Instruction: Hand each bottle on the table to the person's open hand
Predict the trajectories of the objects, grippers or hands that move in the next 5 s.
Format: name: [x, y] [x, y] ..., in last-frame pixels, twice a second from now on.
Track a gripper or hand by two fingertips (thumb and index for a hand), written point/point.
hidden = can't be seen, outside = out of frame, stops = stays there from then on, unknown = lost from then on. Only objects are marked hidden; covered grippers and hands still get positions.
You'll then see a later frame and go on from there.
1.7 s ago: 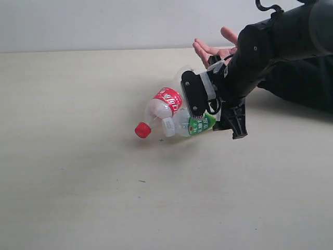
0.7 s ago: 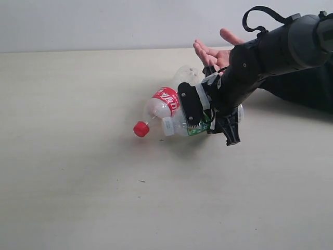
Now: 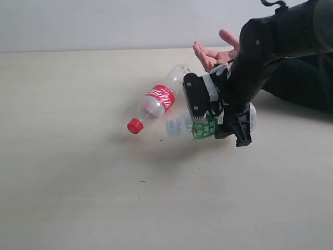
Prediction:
white bottle with green label: [212, 123] [247, 84] [282, 45] [265, 35] [248, 42] [246, 45] [244, 46] [240, 47] hidden hidden hidden
clear cola bottle with red label: [162, 97] [166, 99] [169, 100] stops
person's hand: [221, 32]/[196, 43] [220, 32]/[196, 44] [220, 33]/[195, 45] [228, 31]/[199, 38] [232, 29]/[203, 31] [234, 28]/[210, 24] [236, 23]/[212, 24] [239, 16]/[212, 29] outside outside outside
robot's right gripper: [219, 136]/[212, 110] [221, 85]/[233, 55] [268, 35]/[305, 19] [241, 39]/[271, 29] [230, 51]/[257, 44] [228, 52]/[255, 45] [226, 46]/[258, 39] [259, 24]/[275, 20] outside outside outside

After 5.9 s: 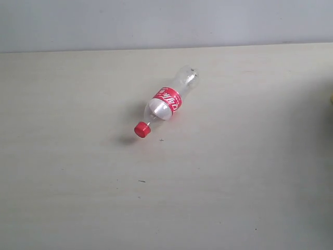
person's hand: outside outside [301, 0]/[287, 2] [266, 3]/[243, 9] [225, 14]/[197, 27] [224, 12]/[197, 23] [223, 13]/[198, 24] [223, 13]/[198, 24] [223, 14]/[198, 25] [222, 18]/[199, 28] [222, 20]/[201, 28]
robot's right gripper: outside outside outside outside [326, 34]/[327, 34] outside [249, 43]/[249, 42] [199, 61]/[199, 61] [188, 89]/[180, 76] [187, 97]/[164, 72] [188, 105]/[164, 83]

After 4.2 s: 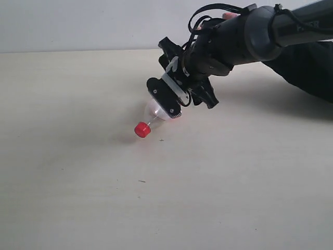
clear cola bottle with red label: [169, 99] [169, 99] [168, 99] [169, 100] [169, 100] [168, 78] [168, 49] [190, 36] [233, 46] [246, 47] [238, 43]
person's hand: [224, 15]/[199, 26] [221, 20]/[200, 30] [223, 20]/[202, 26] [222, 21]/[205, 26] [221, 23]/[205, 27] [222, 21]/[203, 33] [241, 22]/[206, 57] [250, 29]/[201, 71] [240, 38]/[190, 61] [238, 37]/[193, 49] [242, 31]/[197, 40]
robot's right gripper: [189, 94]/[169, 69] [188, 100]/[164, 77] [184, 105]/[162, 84] [182, 108]/[161, 89] [181, 106]/[163, 90] [178, 90]/[161, 71] [166, 67]/[157, 39] [167, 53]/[179, 23] [208, 59]/[241, 44] [234, 47]/[264, 44] [215, 41]/[241, 39]

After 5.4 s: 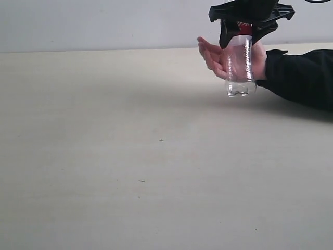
clear cola bottle with red label: [239, 46] [235, 37] [231, 39] [230, 38] [229, 39] [228, 41] [253, 26] hidden hidden hidden hidden
person's hand: [245, 31]/[198, 38] [242, 24]/[203, 29] [241, 22]/[206, 28] [242, 18]/[210, 23] [243, 14]/[208, 24] [243, 12]/[208, 26] [267, 5]/[226, 10] outside outside outside outside
robot's right gripper: [222, 45]/[247, 44] [220, 34]/[245, 33] [218, 37]/[242, 37] [214, 36]/[244, 37] [220, 19]/[252, 18] outside outside outside outside outside outside

